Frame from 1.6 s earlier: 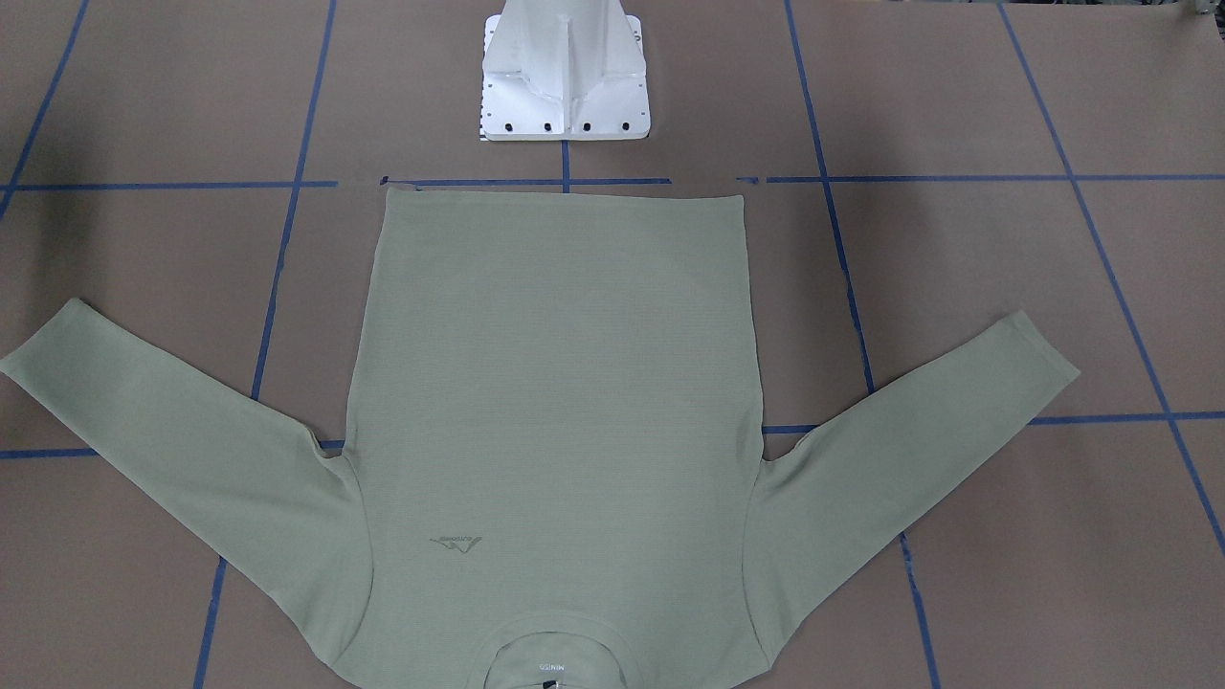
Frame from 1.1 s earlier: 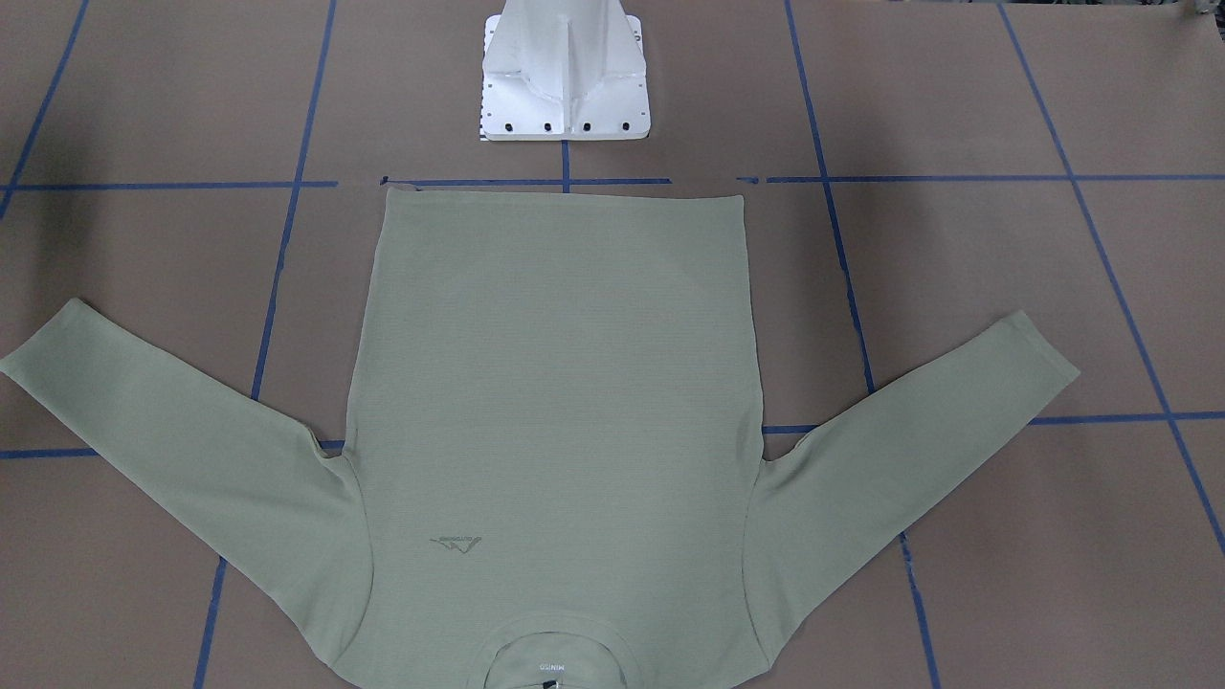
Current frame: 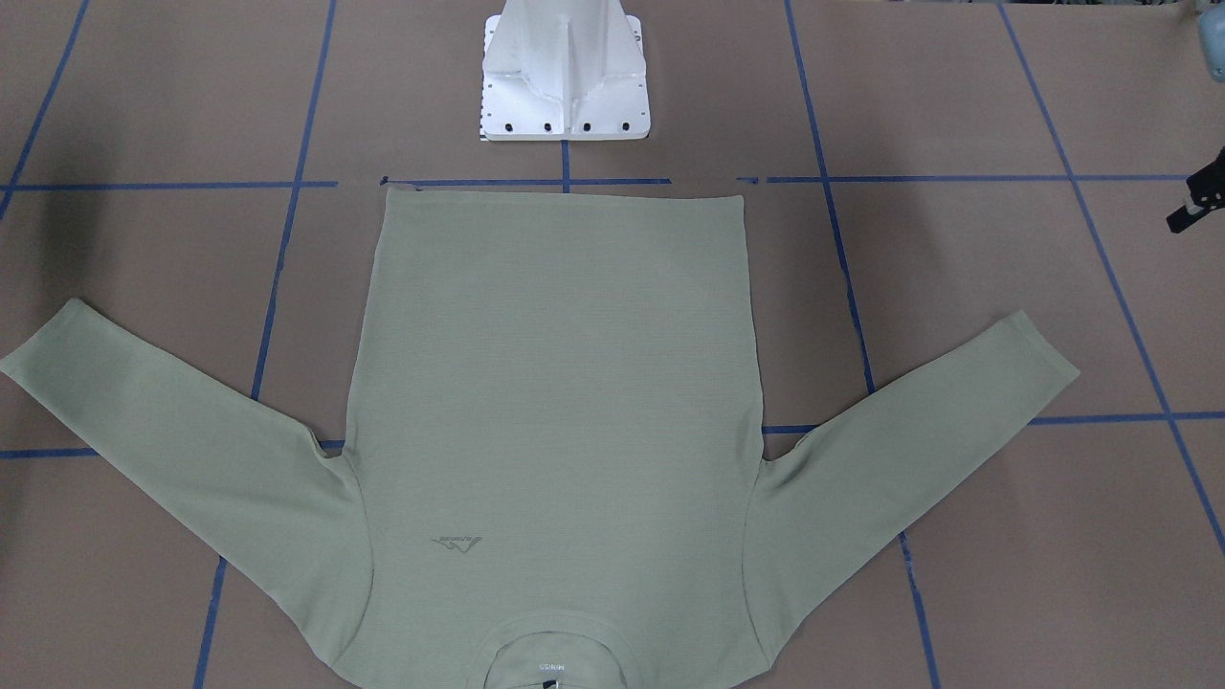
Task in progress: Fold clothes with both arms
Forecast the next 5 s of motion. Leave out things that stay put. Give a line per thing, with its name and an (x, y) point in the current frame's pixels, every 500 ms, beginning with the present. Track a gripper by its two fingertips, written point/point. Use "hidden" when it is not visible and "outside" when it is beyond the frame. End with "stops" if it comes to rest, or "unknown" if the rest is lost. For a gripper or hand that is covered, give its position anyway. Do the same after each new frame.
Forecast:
olive green long-sleeve shirt: (547, 454) (547, 454) (547, 454) (547, 454) (547, 454) (547, 454) (547, 454) (548, 454) (556, 454) (573, 455) (584, 454)
robot's right gripper: outside (9, 357)/outside (30, 366)/outside (26, 356)/outside (29, 363)/outside (29, 369)/outside (21, 368)/(0, 367) (19, 365)/(18, 365) (94, 364)/(92, 364) (320, 411)/(319, 410) (596, 396)/(595, 396)

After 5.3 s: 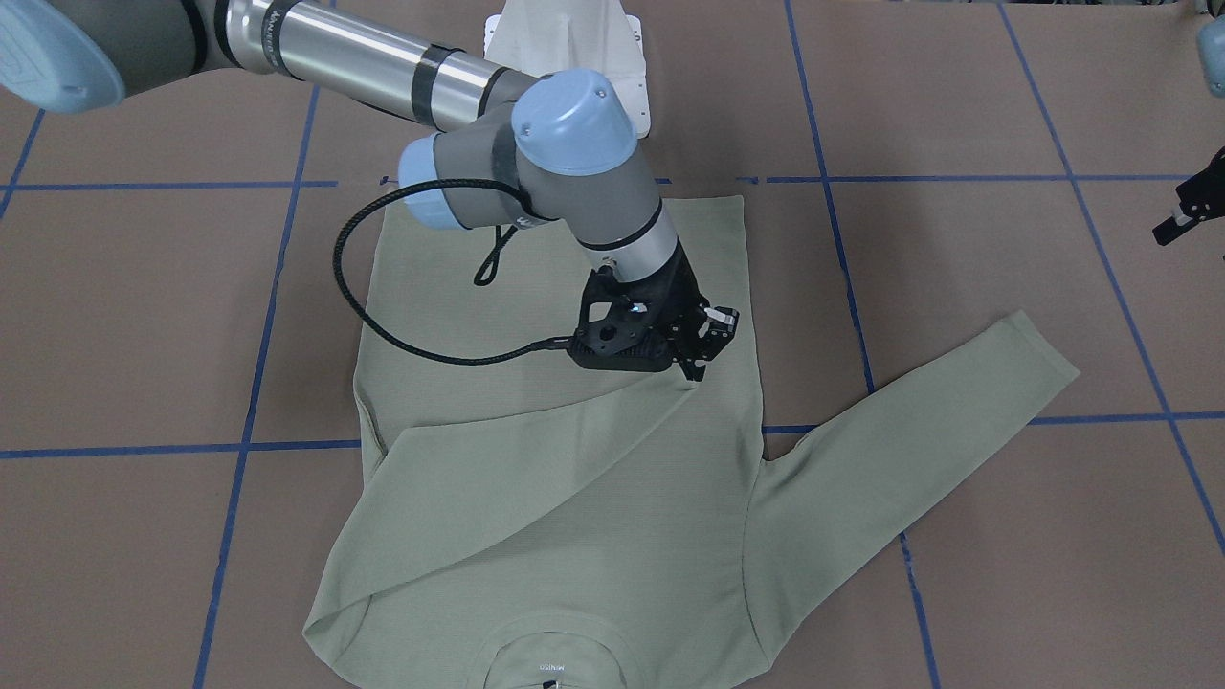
robot's left gripper: (1223, 266)/(1158, 241) (1221, 266)/(1157, 241) (1187, 272)/(1124, 248) (1146, 317)/(1085, 302) (1134, 359)/(1078, 348) (1110, 370)/(1061, 363) (1090, 374)/(1044, 367) (1084, 374)/(1047, 368) (1081, 373)/(1047, 368) (1075, 372)/(1051, 369) (1053, 378)/(1051, 377)
robot's right gripper: (697, 375)/(695, 375) (735, 369)/(734, 369) (793, 391)/(745, 389) (717, 404)/(640, 392) (453, 409)/(391, 393) (294, 397)/(239, 381) (265, 392)/(213, 375) (265, 390)/(212, 373) (268, 381)/(215, 365) stops

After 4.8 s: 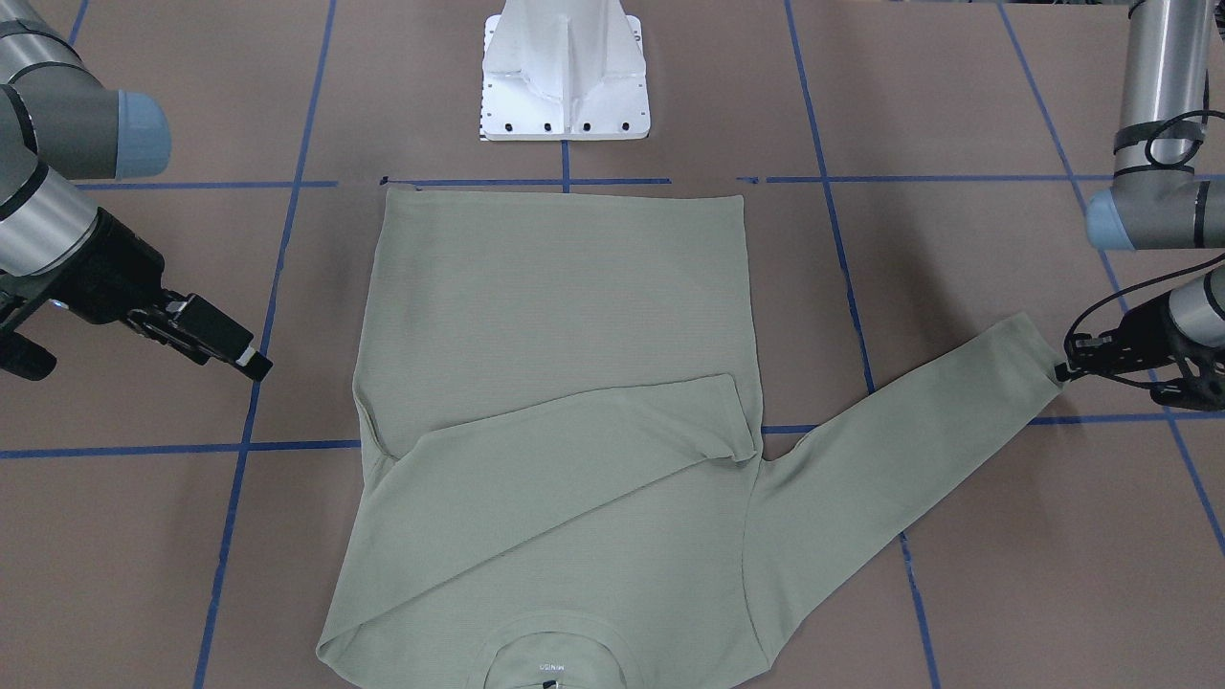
olive green long-sleeve shirt: (593, 454) (592, 454) (581, 454) (569, 454) (562, 453) stops
robot's left gripper: (1060, 376)/(1056, 376) (1032, 372)/(1030, 371) (926, 387)/(925, 387) (657, 396)/(654, 396) (414, 389)/(412, 388) (378, 405)/(366, 404) (412, 344)/(355, 333) (554, 306)/(505, 293) (653, 270)/(607, 258) (681, 265)/(635, 256) (685, 268)/(640, 261)
robot's right gripper: (266, 374)/(213, 360) (242, 379)/(191, 363) (142, 387)/(90, 373) (90, 376)/(36, 365) (85, 375)/(30, 364) (84, 376)/(31, 364) (140, 371)/(89, 356) (316, 296)/(268, 279) (416, 198)/(368, 180) (417, 190)/(374, 171) (419, 202)/(378, 183)

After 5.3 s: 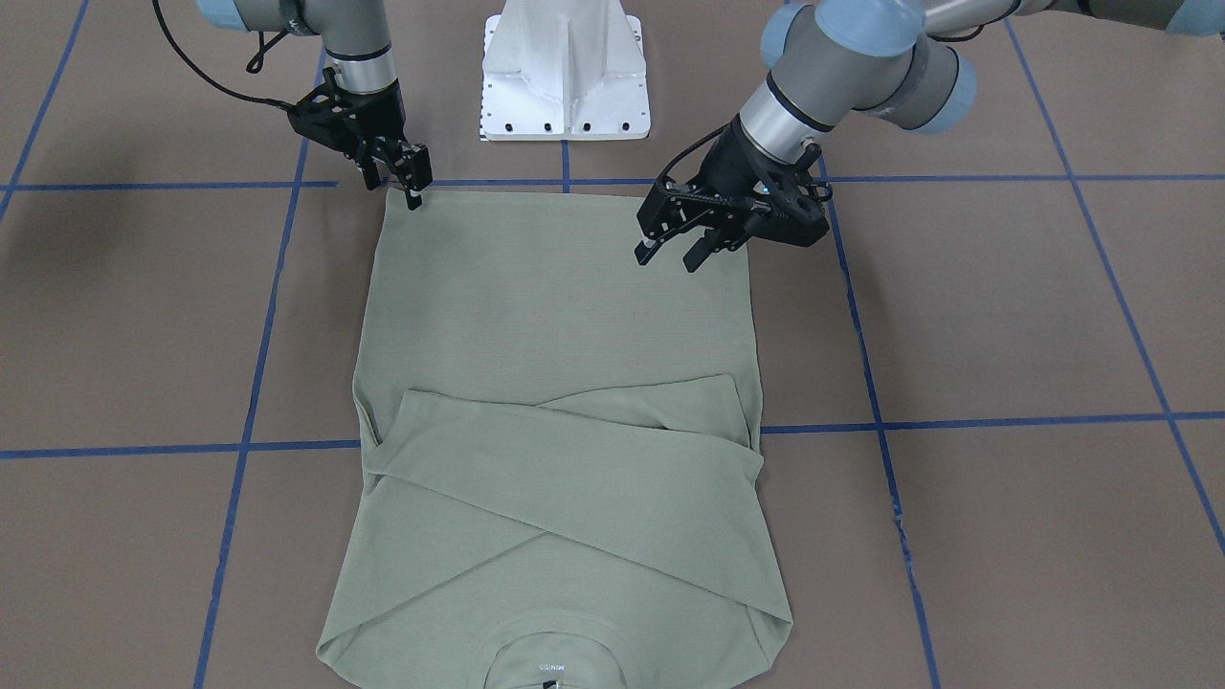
robot's left gripper: (685, 269)/(640, 261) (684, 269)/(639, 261) (686, 267)/(640, 260) (722, 241)/(668, 236) (728, 196)/(679, 206) (745, 192)/(704, 204) (751, 195)/(718, 206) (748, 198)/(721, 206) (747, 200)/(722, 208) (745, 201)/(725, 208) (734, 201)/(733, 202)
robot's right gripper: (415, 209)/(376, 190) (412, 210)/(388, 198) (397, 205)/(396, 205) (396, 195)/(395, 195) stops

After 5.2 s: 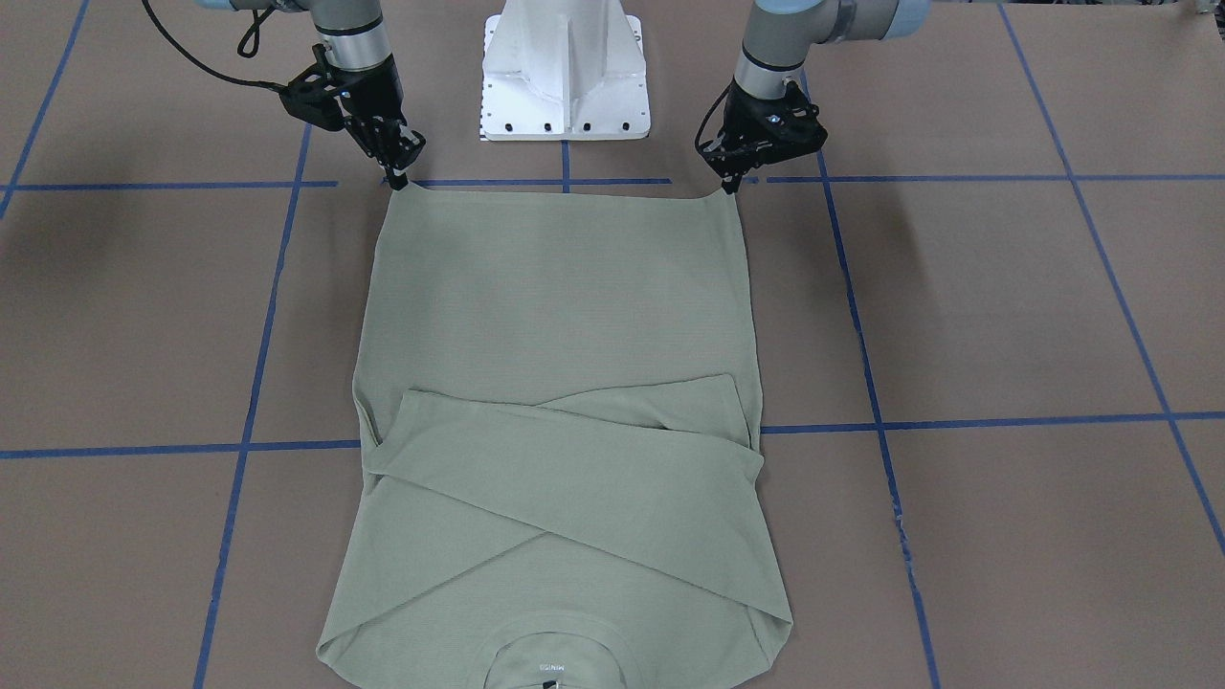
olive green long-sleeve shirt: (557, 450) (555, 419) (554, 388) (554, 389) (555, 419) (557, 449) (558, 461) (558, 468) stops
robot's left gripper: (728, 193)/(727, 193) (715, 151)/(715, 151) (703, 95)/(703, 95) (702, 103)/(701, 103) (713, 237)/(712, 237) (765, 361)/(764, 361) (776, 459)/(776, 459) (795, 503)/(794, 503) (801, 511)/(801, 511) (815, 510)/(796, 515) (835, 522)/(808, 528)
robot's right gripper: (401, 189)/(401, 188) (397, 147)/(397, 147) (372, 103)/(372, 103) (358, 133)/(357, 133) (348, 266)/(347, 266) (316, 399)/(316, 399) (325, 485)/(325, 485) (316, 530)/(315, 530) (320, 535)/(320, 535) (326, 542)/(322, 541) (330, 529)/(300, 518)

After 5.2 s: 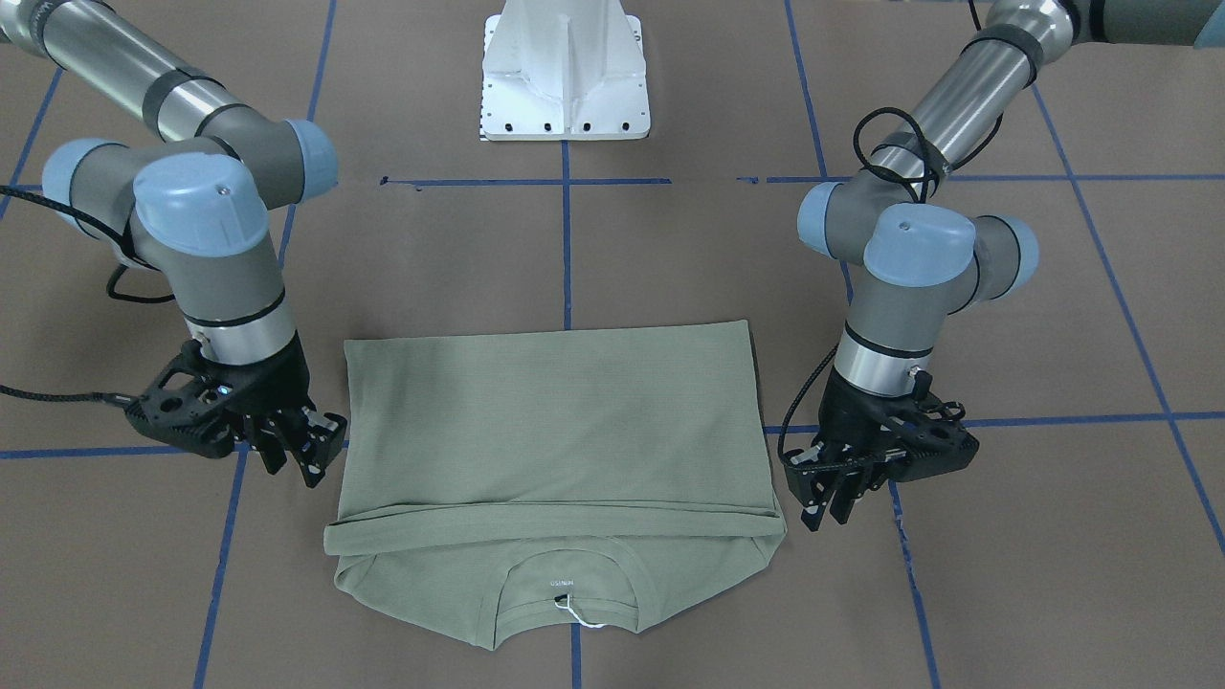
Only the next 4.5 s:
olive green long-sleeve shirt: (559, 473) (559, 473) (559, 473) (559, 473) (559, 473) (556, 467) (513, 388) (469, 308) (452, 276) (452, 277)
robot's left gripper: (836, 520)/(809, 527) (831, 513)/(804, 519) (830, 512)/(804, 518) (828, 511)/(802, 517) (828, 510)/(801, 516) (831, 508)/(805, 513) (800, 433)/(775, 435) (744, 299)/(719, 300) (717, 261)/(692, 262) (699, 248)/(671, 251)
robot's right gripper: (317, 480)/(284, 469) (348, 390)/(313, 372) (368, 366)/(337, 344) (362, 361)/(334, 339) (367, 355)/(351, 343) (360, 345)/(359, 344) (353, 241)/(351, 240) (396, 103)/(394, 102) (394, 78)/(373, 69) (398, 160)/(350, 131)

